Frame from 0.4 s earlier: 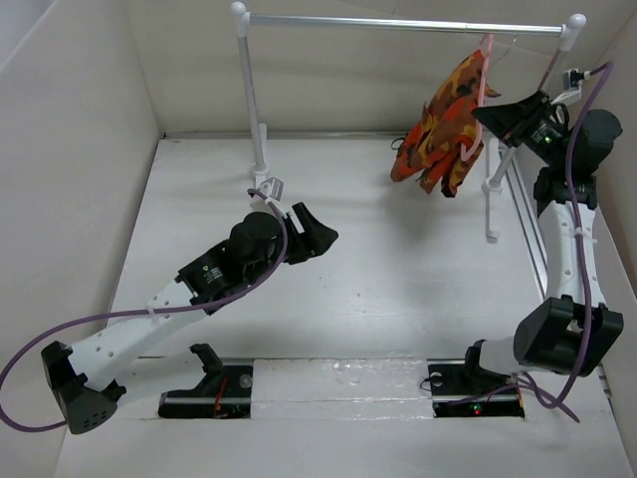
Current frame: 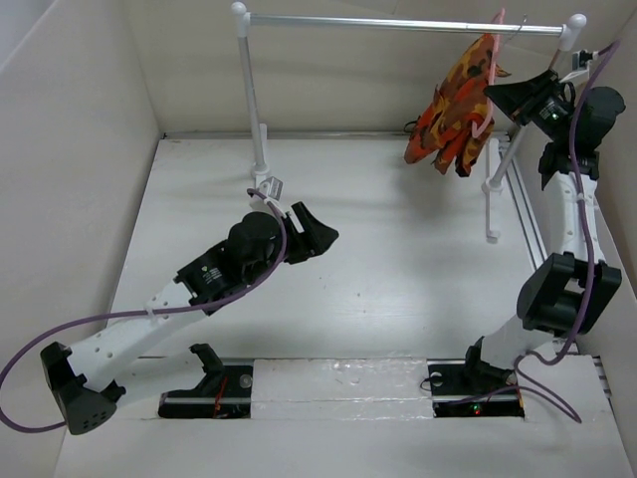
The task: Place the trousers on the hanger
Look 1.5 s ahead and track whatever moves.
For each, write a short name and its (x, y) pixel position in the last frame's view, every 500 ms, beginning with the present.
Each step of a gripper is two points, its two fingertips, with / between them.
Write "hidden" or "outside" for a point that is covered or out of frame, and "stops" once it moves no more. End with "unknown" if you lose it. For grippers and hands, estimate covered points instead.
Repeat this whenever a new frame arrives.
orange camouflage trousers: (457, 110) (481, 123) (463, 139) (473, 115)
pink hanger: (491, 74) (504, 90) (495, 96) (495, 88)
robot's left gripper: (315, 238)/(336, 232) (306, 232)/(333, 224) (289, 188)/(318, 175) (254, 242)/(281, 230)
robot's right gripper: (487, 86)/(489, 87) (497, 82)/(511, 93) (457, 109)/(483, 93) (393, 269)/(414, 247)

